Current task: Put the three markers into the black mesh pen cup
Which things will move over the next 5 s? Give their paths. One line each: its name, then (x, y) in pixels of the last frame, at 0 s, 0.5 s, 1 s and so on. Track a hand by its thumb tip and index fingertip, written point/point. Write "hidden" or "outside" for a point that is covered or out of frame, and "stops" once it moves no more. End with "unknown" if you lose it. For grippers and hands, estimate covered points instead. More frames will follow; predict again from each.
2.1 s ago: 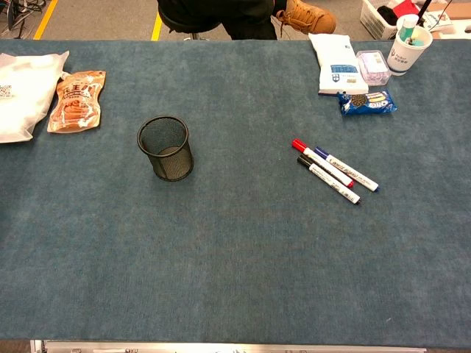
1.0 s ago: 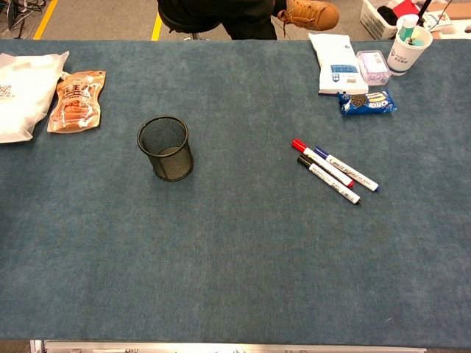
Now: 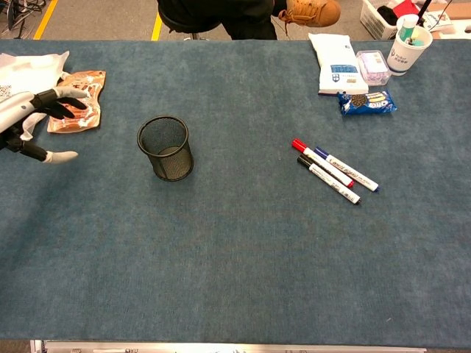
black mesh pen cup: (166, 148) (166, 148) (166, 148) (167, 148) (169, 148) (167, 145) (146, 131) (109, 132) (95, 138) (87, 138) (82, 135)
black-capped marker: (329, 179) (329, 179) (329, 179) (329, 179) (329, 179) (329, 179) (329, 179) (329, 179) (329, 179) (327, 179) (318, 184)
left robot hand: (77, 154)/(89, 95) (127, 156)/(133, 107) (146, 161)/(152, 110) (159, 167)/(166, 113) (170, 168)/(175, 115) (170, 165)/(168, 114) (149, 154)/(149, 99) (113, 159)/(116, 97) (99, 165)/(101, 101) (92, 164)/(94, 100) (87, 162)/(88, 97)
right robot hand: outside outside outside outside outside outside (470, 121)/(459, 83) (403, 170)/(375, 140) (371, 188)/(345, 167) (354, 191)/(327, 174) (335, 191)/(309, 175)

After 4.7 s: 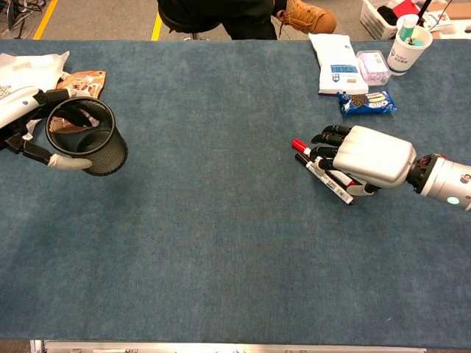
black mesh pen cup: (87, 136) (80, 134) (77, 133) (78, 133) (74, 134) (71, 134) (69, 134) (76, 133) (100, 134) (126, 134) (139, 132)
black-capped marker: (325, 179) (314, 187) (314, 185) (317, 184) (317, 184) (317, 184) (320, 183) (314, 164) (278, 125) (206, 84) (154, 88)
red-capped marker: (323, 163) (323, 163) (323, 163) (324, 162) (324, 162) (324, 162) (329, 157) hidden (347, 143) (347, 143) hidden
blue-capped marker: (347, 169) (347, 169) (347, 169) (347, 168) hidden (347, 168) (351, 164) hidden (371, 146) (371, 146) hidden
left robot hand: (91, 163)/(93, 99) (84, 162)/(85, 96) (82, 160)/(83, 96) (83, 162)/(84, 96) (79, 162)/(80, 96) (77, 163)/(77, 96) (75, 163)/(76, 96) (81, 160)/(82, 94) (104, 159)/(109, 96) (128, 158)/(136, 98) (141, 156)/(148, 95)
right robot hand: (347, 190)/(321, 174) (327, 191)/(300, 176) (322, 187)/(298, 176) (330, 184)/(308, 174) (336, 197)/(315, 188) (334, 204)/(314, 198) (330, 206)/(316, 200) (320, 184)/(310, 176) (281, 136)/(276, 124) (206, 86)/(204, 69) (150, 88)/(150, 67)

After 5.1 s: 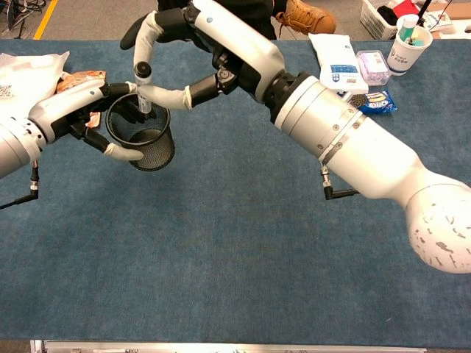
black mesh pen cup: (141, 132) (138, 129) (111, 124) (92, 125) (86, 126) (85, 129) (84, 128) (81, 126) (79, 127) stops
black-capped marker: (145, 91) (135, 126) (122, 114) (109, 124) (104, 125) (102, 127) (102, 126) (98, 124) (96, 125) (95, 124) (93, 124)
red-capped marker: hidden hidden (347, 143) (347, 143) (347, 143) (347, 142) (341, 139) (325, 135) stops
left robot hand: (143, 155)/(150, 95) (140, 154)/(147, 91) (115, 150)/(121, 87) (97, 153)/(104, 88) (90, 153)/(98, 90) (89, 155)/(97, 93) (89, 155)/(96, 91) (85, 153)/(92, 89) (84, 154)/(91, 90) stops
right robot hand: (140, 90)/(141, 69) (125, 102)/(99, 47) (222, 102)/(206, 73) (336, 136)/(316, 114) (378, 151)/(356, 133) (382, 160)/(355, 143) (365, 162)/(336, 145) (336, 160)/(311, 142) (331, 157)/(311, 143) (327, 156)/(313, 146) (326, 157)/(316, 149)

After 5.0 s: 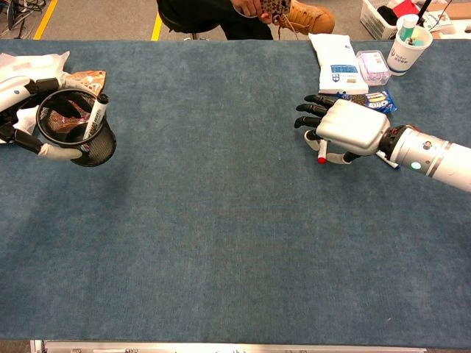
black mesh pen cup: (76, 127) (79, 123) (107, 126) (143, 137) (156, 132) (158, 126) (133, 125) (125, 133) (120, 132) (120, 130) (116, 130)
black-capped marker: (93, 124) (96, 118) (123, 120) (160, 133) (173, 128) (174, 125) (152, 121) (144, 128) (138, 126) (138, 124) (135, 124)
red-capped marker: (323, 135) (313, 120) (251, 88) (178, 43) (155, 77) (153, 134) (137, 129) (129, 138) (124, 135) (123, 134) (120, 133)
left robot hand: (81, 154)/(88, 90) (84, 149)/(92, 86) (110, 152)/(124, 91) (143, 161)/(163, 104) (157, 156)/(176, 100) (159, 151)/(177, 93) (134, 149)/(152, 91) (125, 157)/(145, 101) (121, 155)/(140, 99) stops
right robot hand: (326, 157)/(316, 149) (312, 140)/(305, 131) (254, 96)/(249, 81) (178, 37)/(177, 13) (158, 64)/(150, 21) (163, 110)/(138, 24) (269, 88)/(253, 45) (369, 123)/(350, 98) (391, 146)/(352, 117) (397, 149)/(344, 106) (394, 152)/(340, 114)

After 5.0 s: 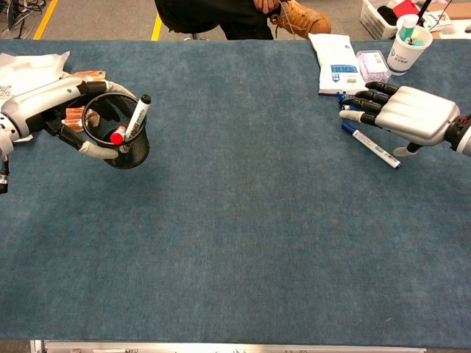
black mesh pen cup: (116, 130) (111, 128) (105, 126) (103, 126) (103, 126) (102, 125) (100, 124) (98, 123) (96, 122) (105, 120) (131, 125)
black-capped marker: (135, 124) (129, 121) (123, 119) (121, 118) (121, 118) (119, 117) (118, 116) (116, 115) (114, 114) (123, 113) (149, 118)
red-capped marker: (120, 133) (113, 132) (108, 131) (106, 130) (106, 130) (104, 129) (103, 128) (101, 127) (99, 126) (108, 125) (133, 129)
blue-capped marker: (371, 146) (358, 147) (334, 146) (307, 137) (306, 137) (306, 136) (305, 136) (306, 135) (306, 130) (288, 111) (231, 59)
left robot hand: (117, 154)/(136, 99) (113, 152)/(130, 96) (107, 150)/(125, 93) (105, 150)/(123, 93) (105, 150)/(123, 93) (104, 149)/(121, 92) (102, 148)/(120, 91) (100, 147)/(117, 90) (99, 146)/(115, 89) (108, 144)/(124, 87) (132, 149)/(151, 91)
right robot hand: (394, 152)/(340, 114) (370, 158)/(316, 121) (333, 163)/(280, 120) (309, 160)/(280, 130) (304, 156)/(291, 141) (302, 155)/(291, 143) (299, 153)/(292, 144) (297, 151)/(293, 144) (296, 145)/(292, 137) (283, 120)/(280, 109) (230, 59)/(229, 38)

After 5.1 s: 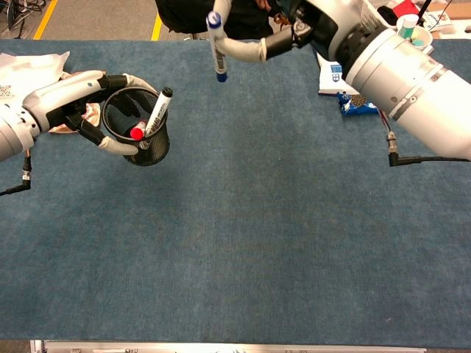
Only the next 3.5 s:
black mesh pen cup: (137, 126) (157, 130) (166, 124) (163, 126) (167, 149) (167, 160) stops
black-capped marker: (155, 119) (177, 124) (186, 117) (183, 118) (185, 142) (180, 153) (172, 149) (172, 149)
red-capped marker: (139, 130) (160, 135) (169, 129) (162, 132) (166, 154) (164, 165) (150, 157) (150, 156)
blue-capped marker: (218, 47) (155, 37) (152, 76) (169, 132) (173, 154) (170, 162) (166, 165) (166, 165)
left robot hand: (137, 151)/(157, 93) (158, 155)/(177, 97) (166, 149)/(184, 90) (163, 152)/(183, 93) (166, 171)/(184, 119) (171, 179)/(187, 125) (144, 150)/(158, 86) (49, 106)/(41, 16)
right robot hand: (217, 45)/(217, 22) (152, 22)/(149, 0) (147, 69)/(148, 49) (180, 71)/(162, 0) (271, 47)/(258, 0) (282, 49)/(269, 0) (322, 54)/(313, 0) (430, 89)/(416, 0)

